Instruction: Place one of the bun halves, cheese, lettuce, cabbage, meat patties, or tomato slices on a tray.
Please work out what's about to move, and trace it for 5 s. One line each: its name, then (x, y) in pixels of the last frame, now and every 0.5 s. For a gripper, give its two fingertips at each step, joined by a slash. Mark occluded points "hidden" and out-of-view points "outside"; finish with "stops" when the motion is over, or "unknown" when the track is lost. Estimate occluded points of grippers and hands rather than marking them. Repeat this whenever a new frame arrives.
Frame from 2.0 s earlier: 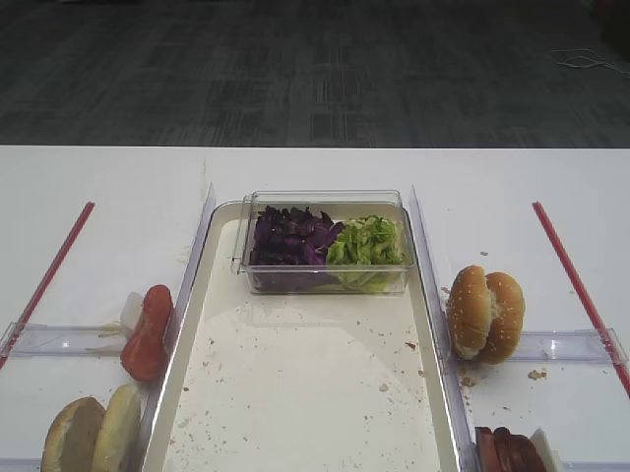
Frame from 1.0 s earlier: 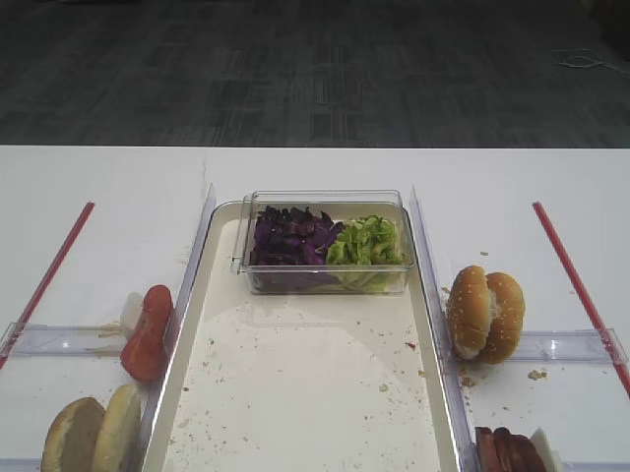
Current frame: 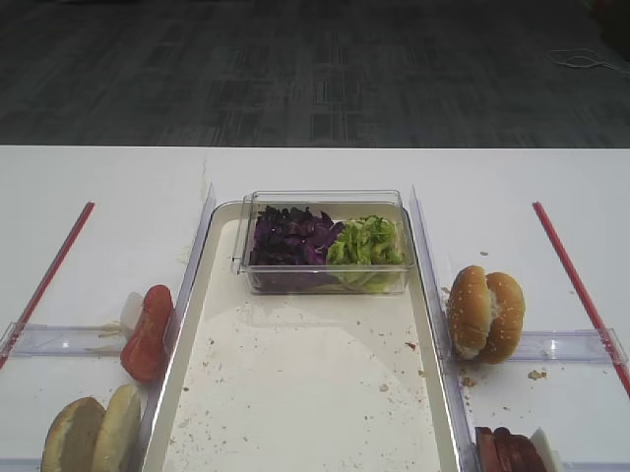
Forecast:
robot's left gripper: outside outside outside outside outside outside outside outside/(17, 404) (36, 412)/(117, 424) (66, 430)/(151, 442) (96, 429)/(177, 440)

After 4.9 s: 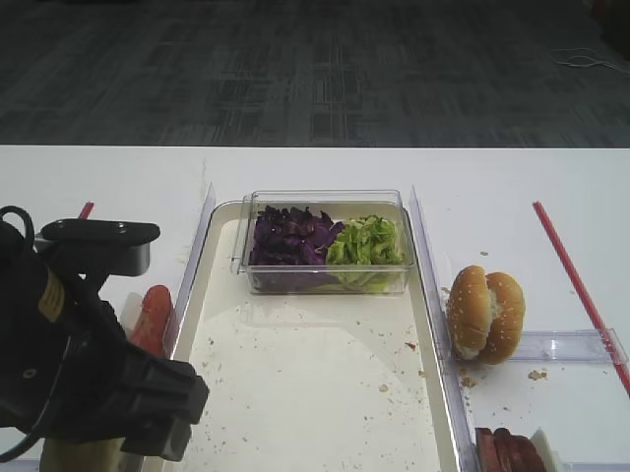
pale bottom bun half: (117, 433) (117, 433) (117, 433) (117, 433) (117, 433) (119, 427) (121, 420) (116, 392) (99, 348) (129, 334) (208, 304)
golden-crusted bun half: (74, 442) (68, 444) (67, 445) (72, 445) (77, 445) (79, 445) (81, 445) (82, 446) (83, 447) (96, 446) (113, 447)
robot's left gripper: (89, 432)/(171, 443) (104, 435)/(184, 445) (105, 451)/(183, 465) (111, 447)/(158, 457) (118, 449)/(134, 453) (121, 440)/(133, 443) (119, 400)/(131, 402) (123, 351)/(135, 351) (88, 328)/(100, 328) (125, 329)/(136, 329) (230, 296)/(240, 294)

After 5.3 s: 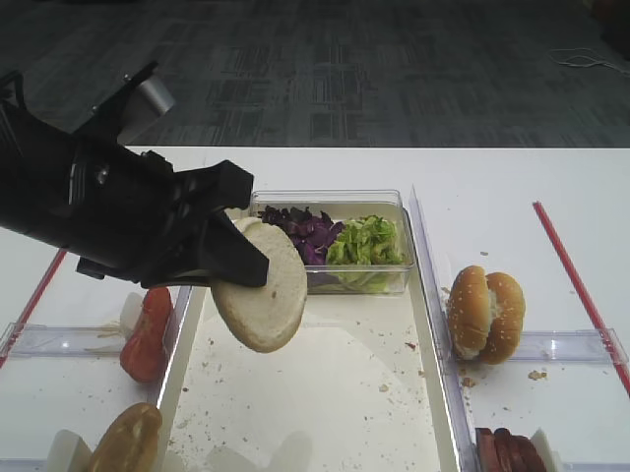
pale bottom bun half: (259, 285) (270, 317) (282, 349) (280, 359) (279, 368) (306, 386) (316, 391) stops
robot's left gripper: (257, 276)/(266, 273) (262, 295)/(271, 292) (281, 343)/(289, 339) (277, 358)/(285, 355) (275, 361)/(286, 357) (261, 363)/(298, 350) (258, 353)/(302, 337) (269, 293)/(314, 274) (253, 269)/(300, 251) (109, 324)/(162, 336) (49, 327)/(106, 343)

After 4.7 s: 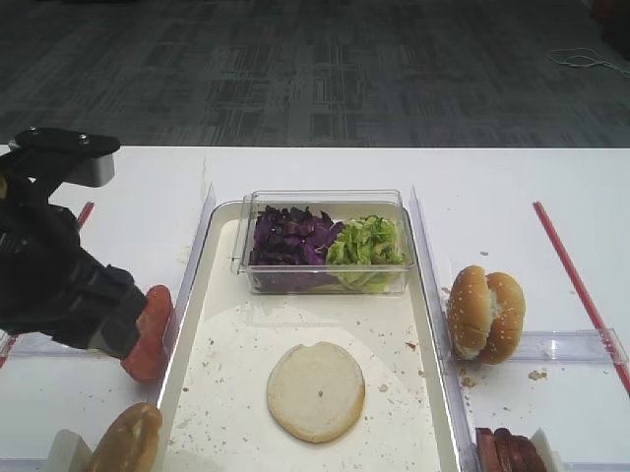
robot's left gripper: (70, 327)/(125, 342) (45, 323)/(104, 336) outside/(9, 299) outside outside outside stops

